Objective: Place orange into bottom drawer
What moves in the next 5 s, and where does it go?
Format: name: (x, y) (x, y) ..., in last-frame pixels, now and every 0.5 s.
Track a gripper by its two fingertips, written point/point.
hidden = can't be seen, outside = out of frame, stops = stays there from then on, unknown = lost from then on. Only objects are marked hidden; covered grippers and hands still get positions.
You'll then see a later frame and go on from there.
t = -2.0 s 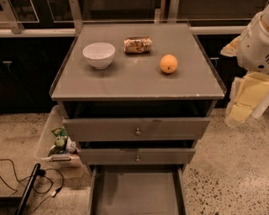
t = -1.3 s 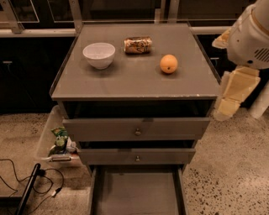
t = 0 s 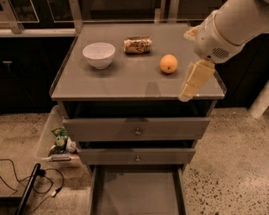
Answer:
robot gripper: (182, 100)/(185, 36) (183, 97)/(187, 36) (186, 89)/(196, 34) (183, 81)/(196, 33) (178, 75)/(193, 34) (172, 74)/(185, 38) (166, 76)/(177, 45) (164, 76)/(171, 50) (162, 74)/(169, 52) (162, 72)/(168, 54) (162, 70)/(167, 55)

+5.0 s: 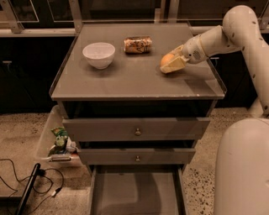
orange: (169, 63) (171, 65) (178, 68) (185, 89) (192, 121) (188, 132) (185, 143) (179, 167) (176, 175) (172, 180) (166, 187)
robot gripper: (162, 70)/(167, 55) (164, 73)/(169, 57) (170, 77)/(175, 58) (176, 100)/(181, 78) (181, 132)/(187, 108) (178, 143)/(183, 120) (175, 155)/(180, 133) (171, 177)/(175, 157) (169, 185)/(172, 166) (165, 189)/(169, 171) (159, 196)/(164, 179)

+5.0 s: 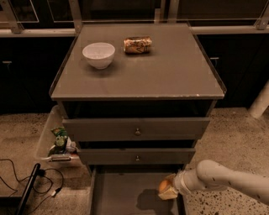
orange: (166, 187) (164, 189) (160, 191) (156, 192) (153, 192) stops
robot gripper: (159, 196)/(164, 179) (158, 197)/(163, 181) (154, 199)/(158, 184) (150, 199)/(154, 185) (147, 198)/(152, 185) (146, 197)/(151, 185) (146, 197)/(151, 185) (145, 203)/(153, 183) (147, 204)/(158, 180) (151, 204)/(166, 177) (158, 204)/(174, 173)

